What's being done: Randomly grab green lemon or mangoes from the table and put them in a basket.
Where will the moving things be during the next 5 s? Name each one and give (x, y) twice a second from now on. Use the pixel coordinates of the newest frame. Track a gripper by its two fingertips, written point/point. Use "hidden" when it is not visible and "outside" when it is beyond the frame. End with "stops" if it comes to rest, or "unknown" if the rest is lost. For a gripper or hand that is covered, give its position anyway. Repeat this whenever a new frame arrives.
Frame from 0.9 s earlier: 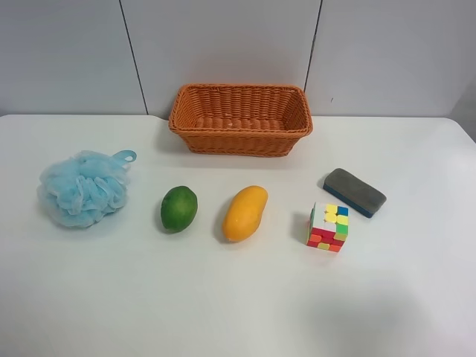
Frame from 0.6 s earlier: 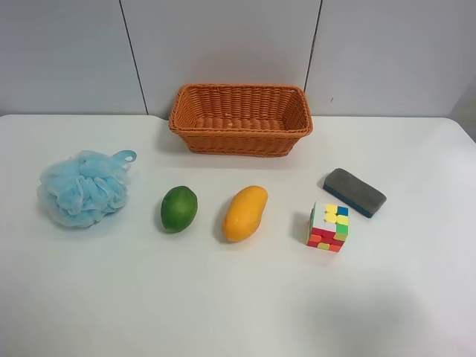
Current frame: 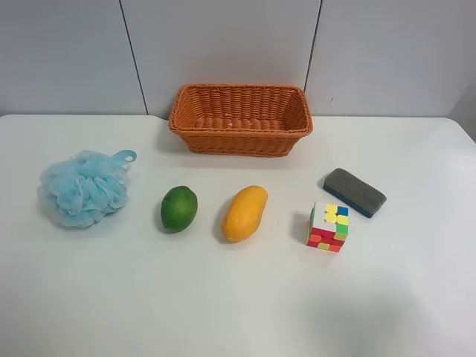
yellow mango: (245, 213) (245, 213) (245, 213) (245, 213) (245, 213) (245, 213) (245, 213) (246, 213) (246, 214) (248, 196) (249, 127)
black robot gripper: outside outside (0, 115)/(24, 113) (85, 139)/(158, 141) (144, 174)/(211, 175) (187, 192)/(252, 196) (218, 204)/(281, 211) (226, 211)/(275, 219) (229, 216)/(267, 224) (229, 198)/(269, 208) (227, 129)/(271, 141)

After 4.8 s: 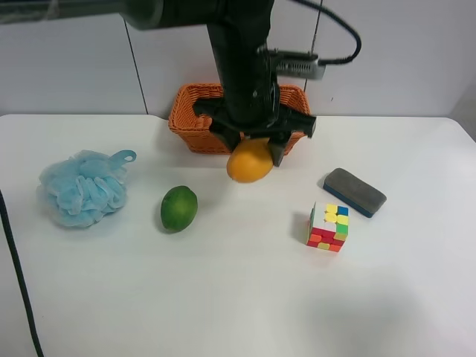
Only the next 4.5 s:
yellow mango: (254, 151) (237, 77) (228, 81) (222, 103) (228, 115) (235, 122) stops
black robot gripper: (234, 152)/(277, 167) (214, 78)/(257, 87) (208, 80)/(246, 87) (204, 101)/(237, 106) (195, 90)/(237, 93) (173, 59)/(228, 61) (101, 7)/(173, 11) (0, 145)/(14, 142) outside outside

